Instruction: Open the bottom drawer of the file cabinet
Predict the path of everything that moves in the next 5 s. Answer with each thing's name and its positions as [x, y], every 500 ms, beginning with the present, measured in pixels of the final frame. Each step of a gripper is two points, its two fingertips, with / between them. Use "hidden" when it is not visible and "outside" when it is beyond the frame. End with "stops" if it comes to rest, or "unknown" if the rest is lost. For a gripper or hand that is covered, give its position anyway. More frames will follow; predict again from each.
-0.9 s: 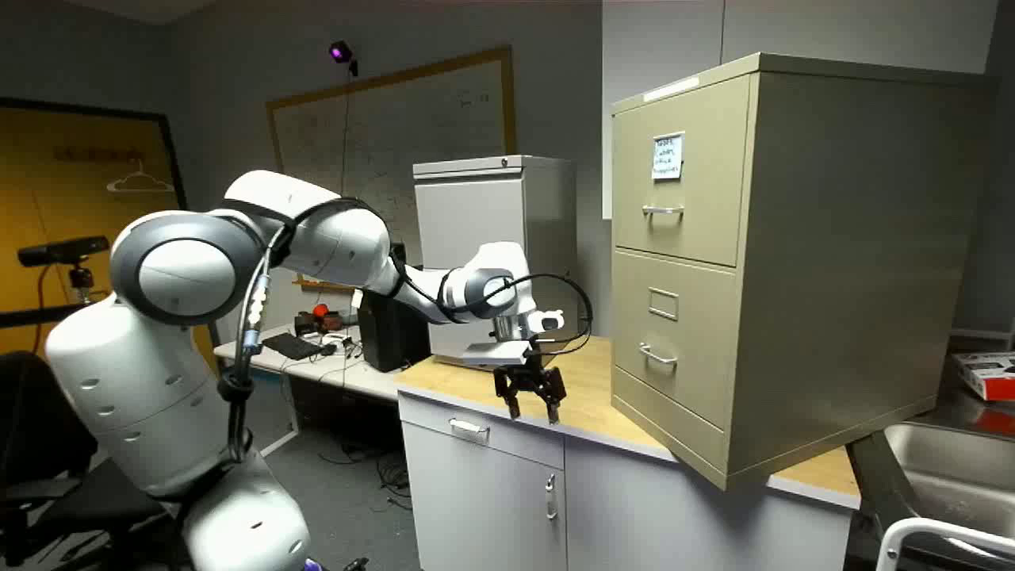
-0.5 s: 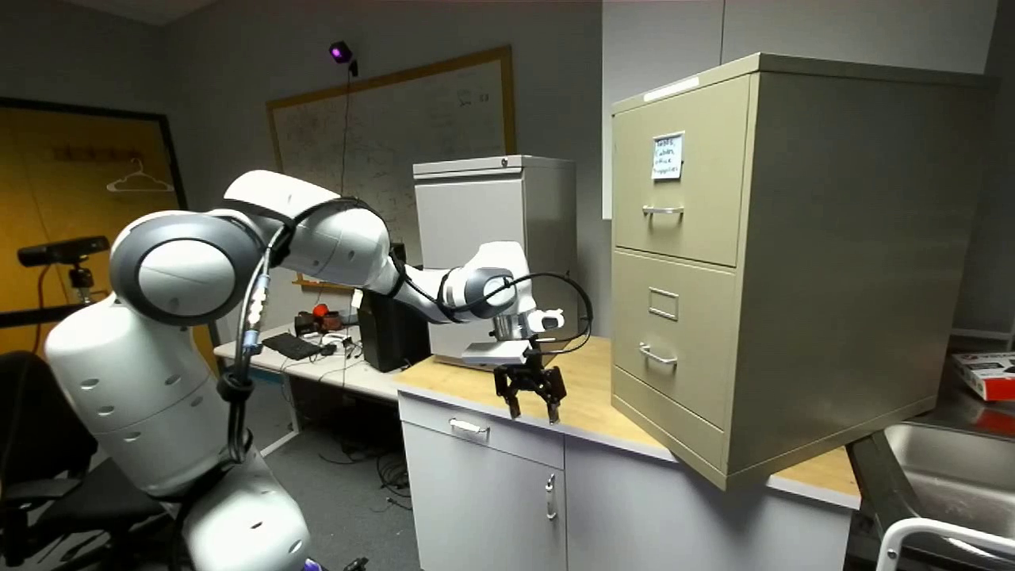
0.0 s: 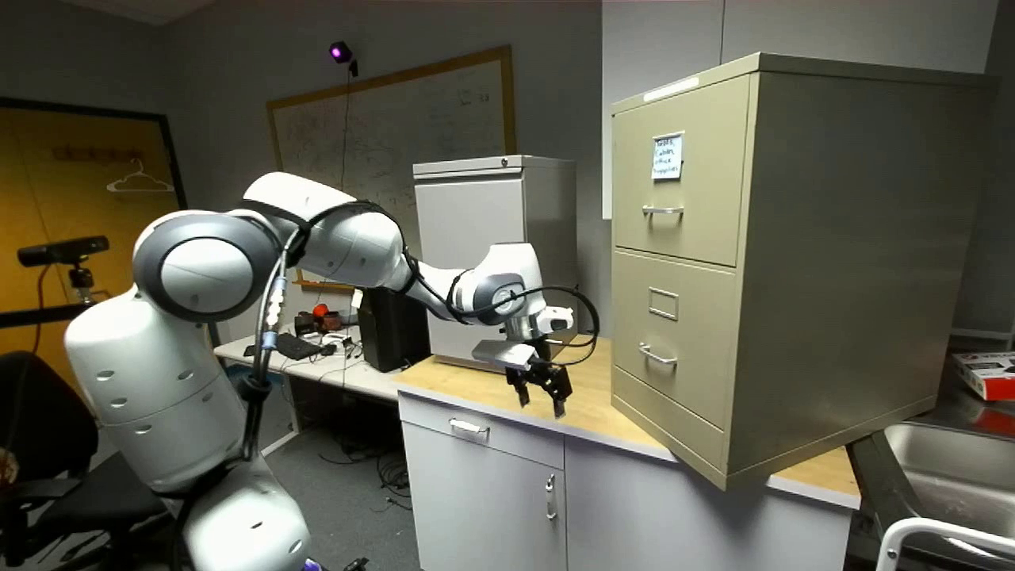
beige file cabinet drawer: [672, 339] [672, 339] [672, 339] [672, 339] [672, 339] [672, 339] [672, 339] [668, 340] [659, 343] [650, 347] [638, 352]
gripper: [560, 413]/[527, 403] [587, 401]/[562, 379] [625, 380]/[608, 347] [652, 371]/[640, 335] [669, 396]/[660, 359] [668, 383]/[660, 364] [669, 375]/[663, 367] [665, 376]/[658, 368] [645, 382]/[638, 374] [624, 388]/[618, 379] [600, 394]/[594, 385]

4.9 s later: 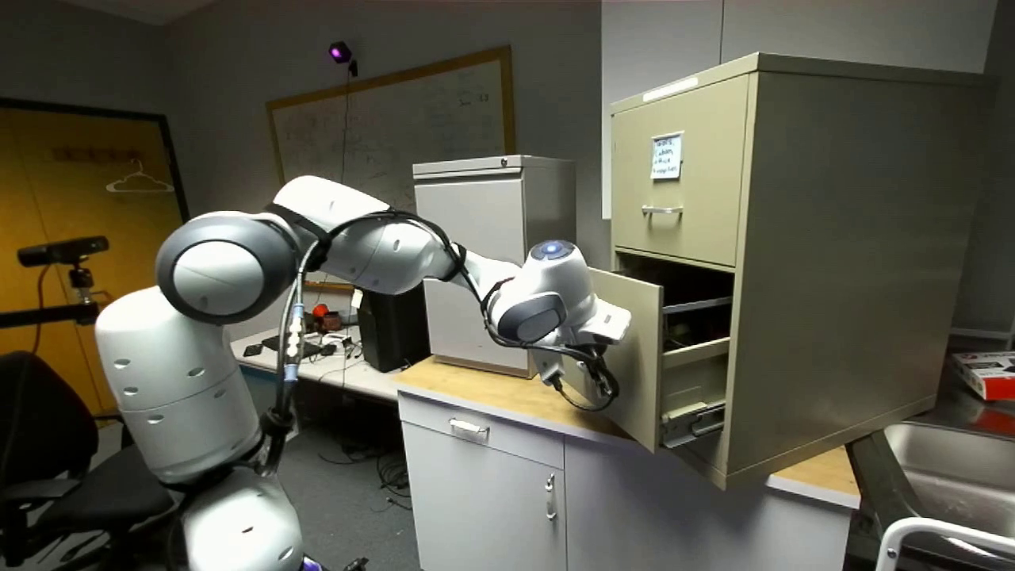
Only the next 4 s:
beige file cabinet drawer: [641, 351] [629, 356] [615, 360] [607, 362] stops
gripper: [606, 393]/[601, 383] [579, 401]/[575, 390] [549, 409]/[546, 397] [524, 416]/[521, 403] [520, 428]/[514, 405] [534, 442]/[521, 400] [545, 438]/[533, 395] stops

